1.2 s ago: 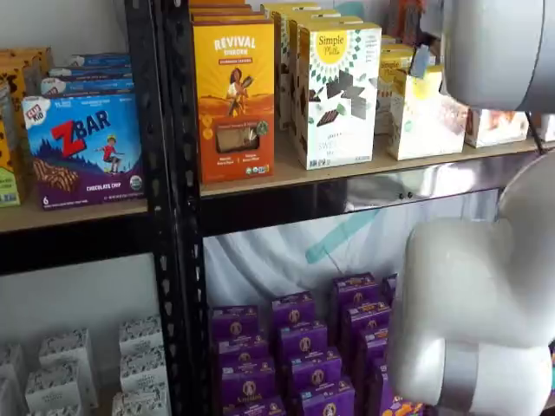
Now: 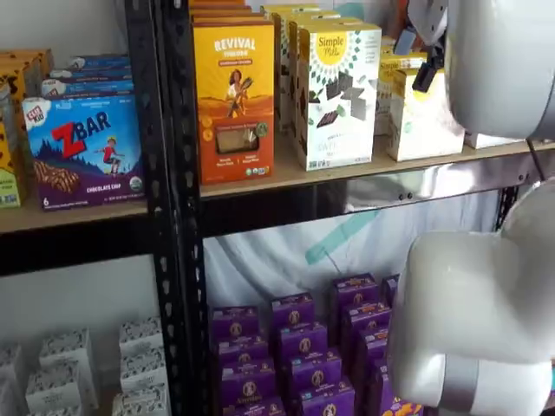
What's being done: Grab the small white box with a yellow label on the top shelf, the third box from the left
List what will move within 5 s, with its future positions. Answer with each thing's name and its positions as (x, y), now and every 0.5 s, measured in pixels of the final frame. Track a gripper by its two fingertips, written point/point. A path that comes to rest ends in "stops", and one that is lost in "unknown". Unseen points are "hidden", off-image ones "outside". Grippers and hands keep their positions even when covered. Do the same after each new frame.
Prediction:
robot gripper with black fingers: (420, 89)/(401, 53) (425, 95)/(404, 61) (428, 101)/(406, 69) (430, 104)/(407, 72) (431, 106)/(409, 74) (429, 109)/(410, 78) (426, 110)/(412, 86) (424, 111)/(415, 93) (423, 111)/(416, 95) stops

